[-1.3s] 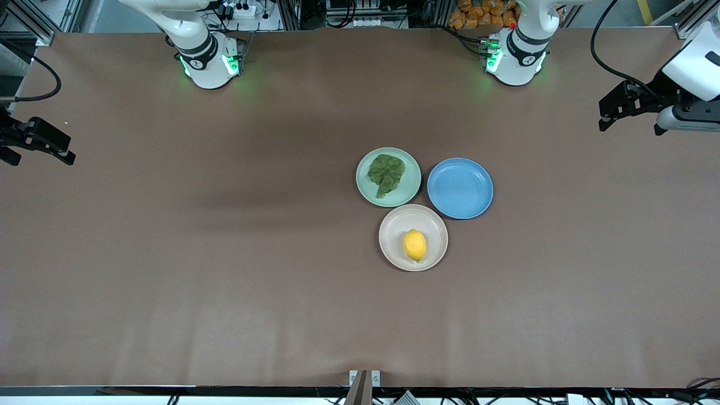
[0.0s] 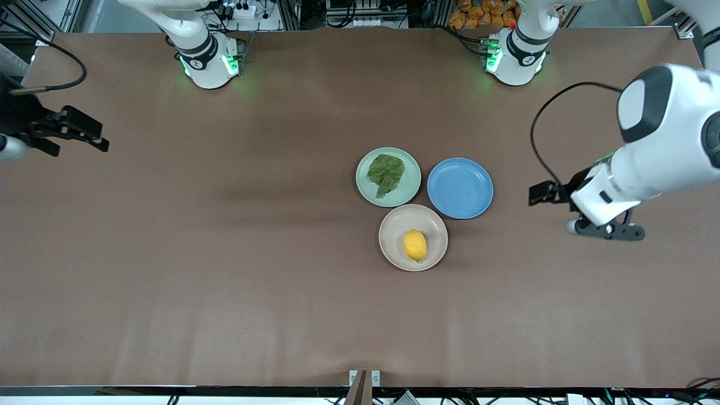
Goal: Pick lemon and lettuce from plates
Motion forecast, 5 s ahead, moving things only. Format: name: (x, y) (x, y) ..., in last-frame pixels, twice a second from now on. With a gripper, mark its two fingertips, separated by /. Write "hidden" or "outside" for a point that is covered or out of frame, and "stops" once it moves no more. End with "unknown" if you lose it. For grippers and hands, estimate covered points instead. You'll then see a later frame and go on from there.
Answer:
yellow lemon: (415, 245) (415, 245) (415, 245) (415, 245) (415, 245) (417, 245) (419, 245) (444, 249) (499, 254) (519, 254) (523, 251)
green lettuce leaf: (386, 174) (386, 174) (386, 174) (386, 174) (386, 174) (386, 174) (386, 174) (386, 174) (386, 174) (330, 188) (253, 207)
robot's left gripper: (532, 201)/(570, 206) (477, 240)/(511, 240) (443, 265)/(474, 261) (414, 259)/(444, 256) (405, 254)/(434, 250) (404, 250)/(432, 246) (409, 252)/(429, 249) (429, 260)/(449, 255) (490, 266)/(511, 261) (518, 260)/(538, 255) (516, 256)/(535, 251)
robot's right gripper: (60, 151)/(105, 147) (163, 144)/(208, 141) (275, 130)/(316, 129) (298, 134)/(337, 135) (328, 148)/(364, 151) (352, 160)/(385, 166) (368, 172)/(396, 178) (375, 181)/(395, 186) (385, 187)/(389, 188) (367, 195)/(368, 195) (271, 218)/(272, 218)

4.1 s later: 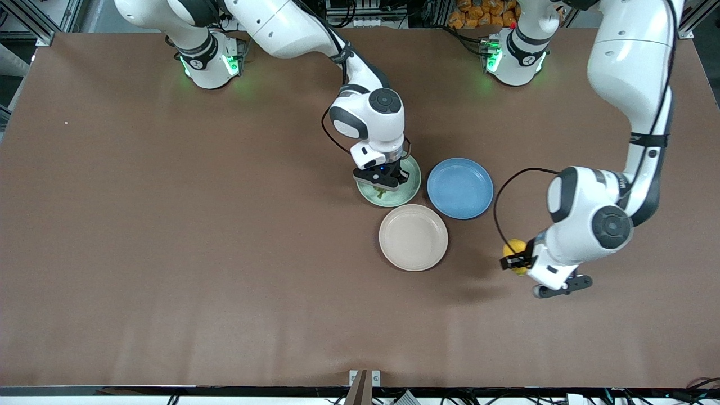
green lettuce leaf: (386, 174) (309, 193) (233, 212) (201, 229) (190, 243) (186, 250) stops
robot's left gripper: (506, 266)/(527, 261) (515, 258)/(535, 253) (516, 257)/(539, 251) (518, 259)/(547, 251) (524, 236)/(553, 227) (518, 202)/(549, 193) (524, 197)/(556, 189) (567, 189)/(609, 186) (600, 153)/(649, 152) (597, 137)/(645, 139) (597, 137)/(646, 139)
robot's right gripper: (385, 188)/(387, 189) (350, 199)/(352, 200) (242, 225)/(243, 226) (168, 247)/(170, 247) (156, 260)/(172, 262) (97, 246)/(138, 252) (59, 217)/(104, 221) outside/(44, 173) outside/(51, 157) (4, 152)/(58, 149) (26, 155)/(74, 154)

